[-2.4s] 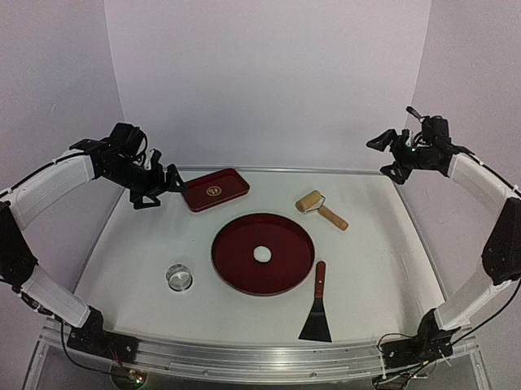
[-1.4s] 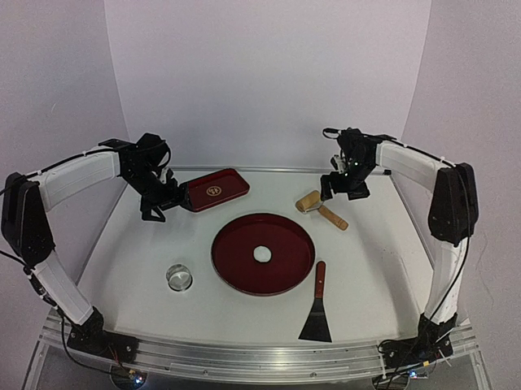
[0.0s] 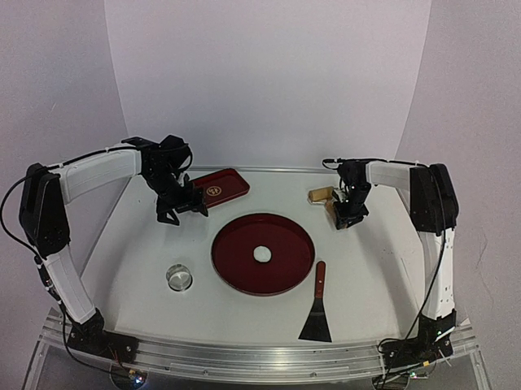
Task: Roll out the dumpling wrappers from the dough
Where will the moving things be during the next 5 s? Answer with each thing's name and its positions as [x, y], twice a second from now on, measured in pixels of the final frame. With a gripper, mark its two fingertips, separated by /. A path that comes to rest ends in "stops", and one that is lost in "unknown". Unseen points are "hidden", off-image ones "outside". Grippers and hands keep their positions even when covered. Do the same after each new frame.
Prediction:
wooden dough roller: [328, 205] [312, 204] [285, 207] [267, 209] [256, 207] [248, 205] [246, 202] [242, 207] [235, 215] [238, 210] [236, 205]
left gripper: [208, 215]/[179, 224] [218, 194]/[188, 203] [231, 178]/[203, 188] [255, 166]/[248, 207] [263, 170]/[259, 216] [269, 175]/[263, 211] [271, 172]/[264, 203] [270, 170]/[264, 207] [268, 170]/[264, 214] [230, 166]/[241, 216] [222, 169]/[232, 215]
right gripper: [337, 227]/[347, 227] [323, 207]/[333, 207] [300, 199]/[306, 201] [284, 197]/[289, 202] [275, 193]/[279, 198] [269, 190]/[273, 196] [268, 184]/[283, 190] [263, 186]/[279, 192] [256, 191]/[267, 198] [255, 188]/[266, 194] [253, 183]/[265, 189]

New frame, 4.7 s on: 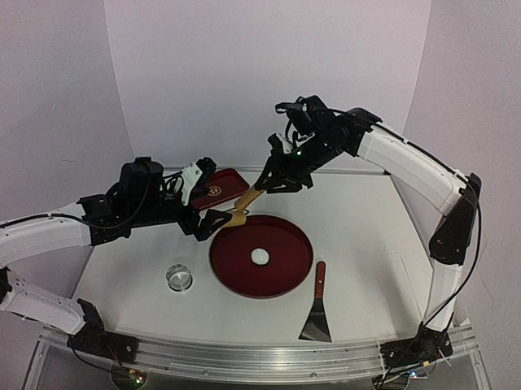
wooden dough roller: [239, 208] [234, 203] [234, 198] [233, 197] [234, 196] [236, 196] [238, 197] [237, 199] [232, 204] stops
left gripper: [214, 165]/[231, 216] [225, 171]/[233, 214] [233, 170]/[231, 209] [237, 167]/[236, 207] [241, 164]/[239, 202] [242, 167]/[235, 202] [244, 170]/[234, 203] [245, 170]/[234, 204] [241, 170]/[230, 206] stops
right gripper: [255, 187]/[266, 192] [252, 181]/[264, 187] [252, 176]/[263, 183] [251, 174]/[263, 181] [249, 174]/[262, 182] [246, 172]/[264, 182] [244, 172]/[263, 182] [243, 175]/[259, 183] [243, 178]/[255, 187] [238, 186]/[251, 195] [237, 190]/[250, 200]

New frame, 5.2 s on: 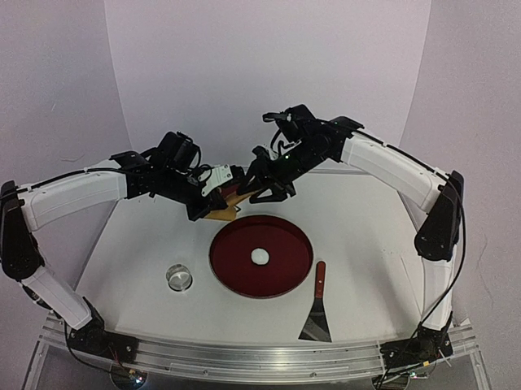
wooden dough roller: [230, 204] [230, 207] [230, 210] [230, 211] [237, 213] [253, 217] [264, 229] [263, 239] [264, 245] [260, 244] [259, 242]
left gripper: [243, 173]/[227, 206] [244, 174]/[228, 208] [245, 175]/[228, 210] [246, 174]/[230, 210] [238, 158]/[234, 204] [192, 134]/[209, 183] [200, 205]/[189, 210] [213, 238]/[201, 240] [219, 243]/[212, 245] stops
right gripper: [237, 192]/[250, 202] [234, 197]/[247, 205] [234, 198]/[247, 205] [237, 198]/[247, 203] [244, 200]/[255, 205] [260, 206]/[271, 208] [268, 218]/[278, 218] [267, 229]/[277, 228] [266, 235]/[277, 233] [261, 234]/[272, 233] [259, 232]/[270, 231]

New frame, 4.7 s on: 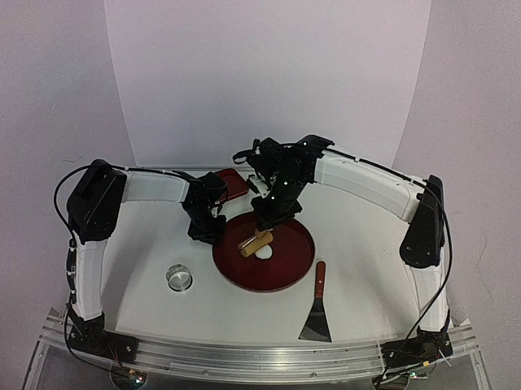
wooden dough roller: [257, 240] [260, 243] [256, 240] [265, 243] [275, 247] [283, 251] [285, 254] [282, 249] [276, 243] [284, 254] [286, 256]
white dough piece: [263, 252] [264, 251] [265, 251] [269, 252] [273, 253] stops
right gripper: [259, 230]/[269, 229] [260, 234]/[270, 232] [258, 232]/[268, 232] [266, 234]/[276, 233] [275, 236]/[285, 234] [282, 239]/[292, 236] [285, 241]/[295, 238] [284, 235]/[294, 233] [279, 231]/[288, 228] [285, 242]/[294, 238] [287, 243]/[296, 239]

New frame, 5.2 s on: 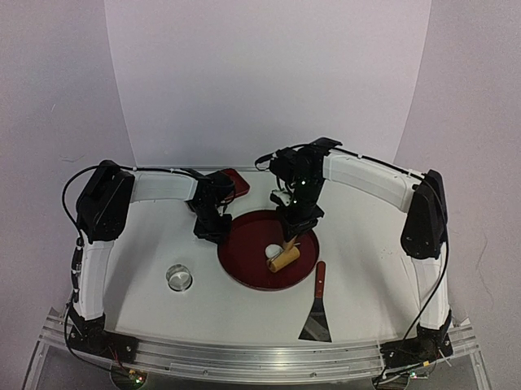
wooden dough roller: [285, 255] [278, 241] [277, 245] [276, 246] [274, 245] [268, 241] [250, 226] [263, 226] [278, 223] [278, 227] [278, 233]
right gripper: [286, 241]/[296, 236] [281, 227]/[291, 224] [279, 232]/[289, 229] [279, 235]/[289, 232] [277, 236]/[286, 233] [271, 232]/[281, 230] [254, 222]/[263, 221] [266, 218]/[276, 216] [277, 213]/[289, 213] [277, 217]/[289, 217] [277, 222]/[290, 222]

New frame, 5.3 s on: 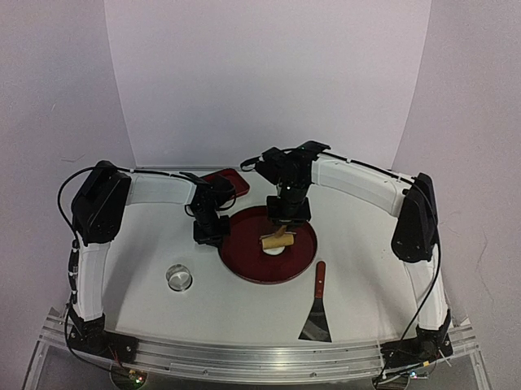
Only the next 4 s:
wooden dough roller: [278, 237] [277, 235] [273, 230] [265, 219] [270, 221] [278, 213] [280, 232] [279, 241] [279, 244]
right gripper: [277, 225]/[290, 225] [277, 223]/[290, 223] [274, 219]/[286, 218] [265, 214]/[277, 213] [270, 212]/[282, 211] [278, 205]/[291, 204] [280, 222]/[292, 219] [278, 231]/[290, 227] [278, 235]/[291, 232]

